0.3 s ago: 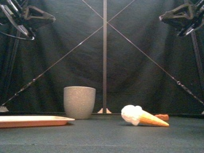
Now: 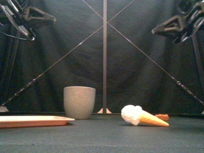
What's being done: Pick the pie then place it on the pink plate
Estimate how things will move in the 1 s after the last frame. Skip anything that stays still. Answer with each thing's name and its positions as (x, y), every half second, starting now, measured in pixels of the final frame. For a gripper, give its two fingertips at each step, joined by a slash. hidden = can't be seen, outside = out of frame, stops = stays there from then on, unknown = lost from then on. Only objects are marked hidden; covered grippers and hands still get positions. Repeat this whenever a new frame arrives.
right gripper: (152, 31)/(153, 33) (142, 63)/(144, 65) (137, 69)/(141, 75)

